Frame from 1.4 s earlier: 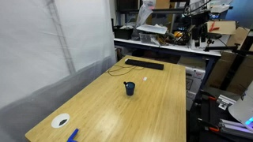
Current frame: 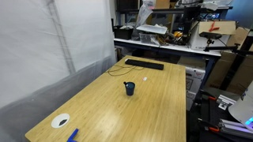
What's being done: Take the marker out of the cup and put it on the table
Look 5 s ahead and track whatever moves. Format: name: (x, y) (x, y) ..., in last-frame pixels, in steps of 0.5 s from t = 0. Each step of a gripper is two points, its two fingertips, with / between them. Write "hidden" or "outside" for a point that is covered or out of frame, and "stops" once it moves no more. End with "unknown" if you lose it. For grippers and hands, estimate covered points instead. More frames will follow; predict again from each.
gripper: (186, 36)/(184, 40) (176, 38)/(176, 42) (175, 41)/(175, 45) (161, 53)/(162, 58) (148, 57)/(149, 62) (141, 61)/(141, 66) (140, 61)/(141, 67) (133, 73)/(132, 79) (128, 78)/(127, 84) (127, 79)/(126, 85) (125, 82)/(124, 87)

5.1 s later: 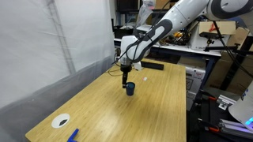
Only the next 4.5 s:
black and white marker: (128, 88) (128, 87) (128, 86) (126, 80) (129, 73) (137, 74) (141, 80) (142, 84) (141, 85) (140, 86)
gripper: (125, 82)/(124, 88) (124, 84)/(124, 86) (124, 83)/(124, 85) (121, 77)/(121, 79) (123, 68)/(123, 69) (133, 70)/(133, 71) (137, 77)/(136, 78) (137, 80)/(136, 81) (138, 79)/(135, 81) (137, 75)/(134, 79)

